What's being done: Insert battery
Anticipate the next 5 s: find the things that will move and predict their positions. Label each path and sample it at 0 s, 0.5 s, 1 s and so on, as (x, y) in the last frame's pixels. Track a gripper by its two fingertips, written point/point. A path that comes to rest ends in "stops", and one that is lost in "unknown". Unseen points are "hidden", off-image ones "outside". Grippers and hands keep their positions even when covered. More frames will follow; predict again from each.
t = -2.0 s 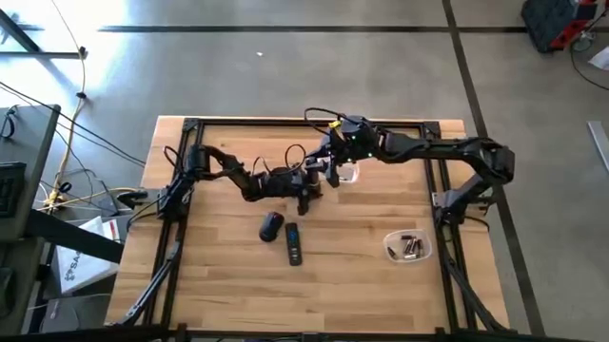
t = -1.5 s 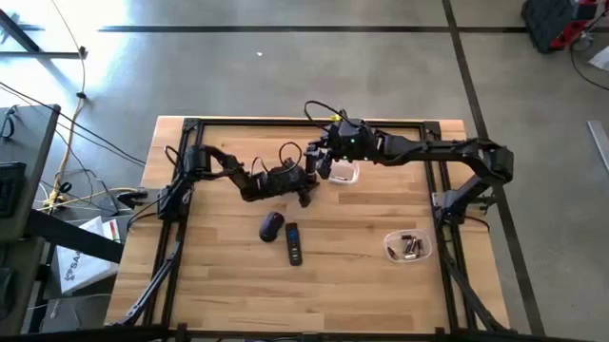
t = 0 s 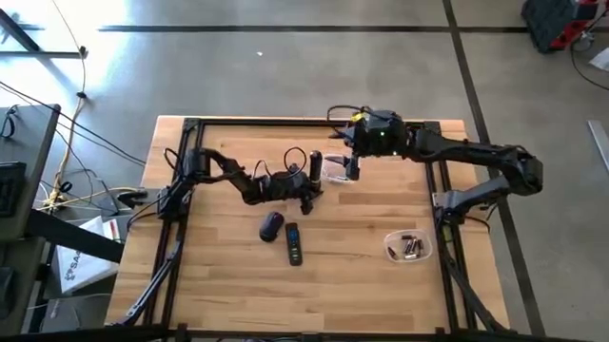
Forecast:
black flashlight body: (316, 173) (316, 175) (317, 178) (317, 181) (317, 182) (317, 183) (317, 184) (314, 178) (311, 172) (309, 164) (307, 156)
black flashlight end cap: (293, 168) (294, 170) (294, 171) (295, 173) (295, 173) (295, 174) (295, 174) (292, 170) (289, 167) (285, 163) (281, 160)
left gripper: (323, 192)/(321, 181) (323, 194)/(321, 184) (324, 197)/(321, 186) (324, 199)/(322, 188) (324, 200)/(322, 189) (324, 201)/(322, 190) (324, 201)/(322, 191) (322, 194)/(319, 184) (320, 187)/(316, 177) (317, 179)/(313, 170) (314, 172)/(310, 162)
right gripper: (324, 158)/(328, 137) (320, 161)/(322, 144) (317, 165)/(316, 151) (313, 169)/(310, 159) (315, 172)/(310, 162) (316, 175)/(310, 165) (318, 178)/(310, 168) (313, 171)/(307, 161) (309, 162)/(305, 152) (306, 151)/(306, 141) (303, 141)/(306, 130)

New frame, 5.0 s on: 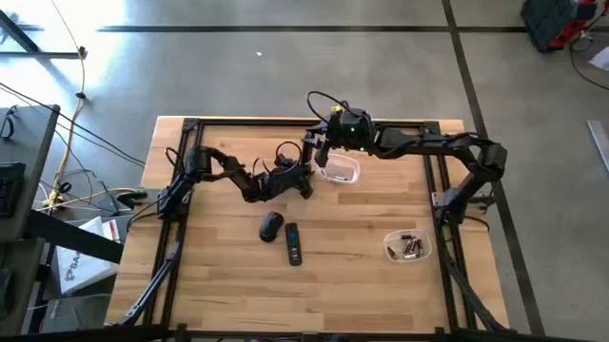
black flashlight body: (307, 156) (312, 152) (314, 160) (314, 165) (313, 172) (312, 179) (313, 179) (313, 180) (298, 181) (262, 184) (252, 182)
left gripper: (314, 172)/(310, 162) (315, 172)/(312, 161) (319, 177)/(315, 168) (321, 181)/(317, 171) (322, 185)/(317, 175) (322, 187)/(317, 178) (323, 185)/(318, 177) (324, 183)/(319, 176) (306, 186)/(303, 178) (270, 190)/(265, 181) (262, 187)/(257, 179)
right gripper: (303, 141)/(306, 130) (309, 142)/(313, 128) (309, 166)/(307, 156) (309, 170)/(313, 156) (312, 171)/(317, 155) (317, 176)/(320, 161) (323, 176)/(327, 161) (329, 176)/(335, 161) (327, 178)/(331, 161) (297, 161)/(300, 145) (284, 155)/(288, 144)

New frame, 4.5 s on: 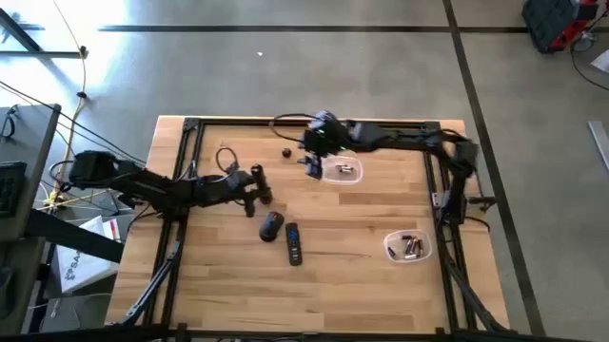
black flashlight body: (262, 184) (252, 182) (253, 185) (254, 188) (255, 190) (257, 193) (259, 195) (280, 192) (287, 189) stops
black flashlight end cap: (286, 153) (286, 153) hidden hidden hidden hidden (325, 208) (325, 208) (325, 210) hidden hidden
left gripper: (270, 190)/(265, 181) (262, 187)/(257, 179) (262, 190)/(258, 181) (263, 193)/(259, 183) (264, 195)/(260, 185) (265, 198)/(262, 187) (266, 200)/(264, 189) (287, 197)/(285, 186) (293, 194)/(292, 182) stops
right gripper: (297, 161)/(300, 145) (284, 155)/(288, 144) (282, 159)/(286, 149) (280, 162)/(284, 153) (285, 168)/(287, 160) (314, 183)/(314, 174) (343, 198)/(341, 188) (329, 205)/(333, 194) (323, 212)/(326, 202) stops

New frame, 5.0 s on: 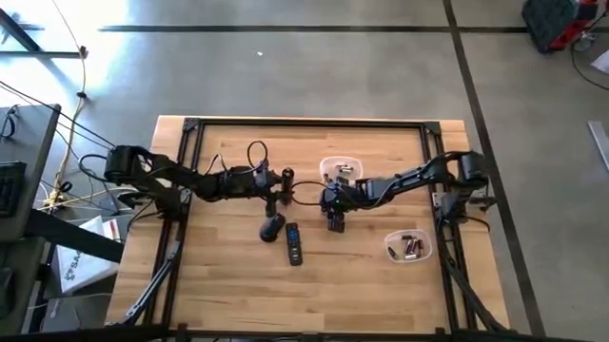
black flashlight body: (287, 187) (297, 190) (306, 194) (322, 198) stops
left gripper: (293, 193)/(292, 181) (303, 196)/(302, 184) (313, 199)/(311, 187) (328, 206)/(327, 194) (330, 205)/(329, 193) stops
right gripper: (324, 213)/(324, 205) (321, 197)/(322, 189) (319, 181)/(320, 173) (320, 189)/(321, 180) stops

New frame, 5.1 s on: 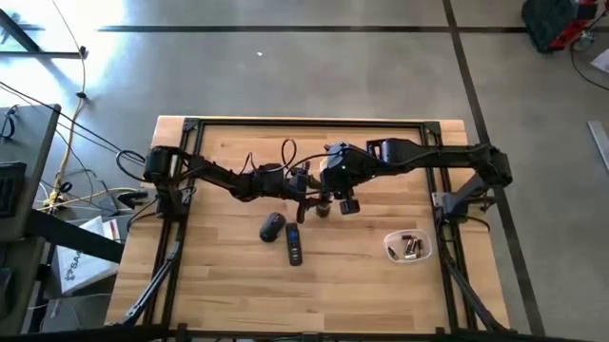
black flashlight body: (324, 199) (318, 205) (319, 203) (321, 194) (319, 186) (318, 184) (319, 186) (319, 186) (321, 189) stops
left gripper: (331, 201)/(330, 192) (325, 207)/(325, 197) (325, 205)/(325, 195) (326, 195)/(326, 185) (323, 188)/(323, 177) (323, 184)/(323, 174) (324, 186)/(324, 176) (324, 187)/(324, 177) (326, 190)/(326, 181) stops
right gripper: (322, 194)/(322, 185) (316, 199)/(316, 190) (317, 196)/(316, 187) (318, 187)/(319, 179) (316, 180)/(320, 173) (315, 177)/(321, 170) (316, 180)/(321, 173) (316, 180)/(321, 173) (318, 182)/(321, 175) stops

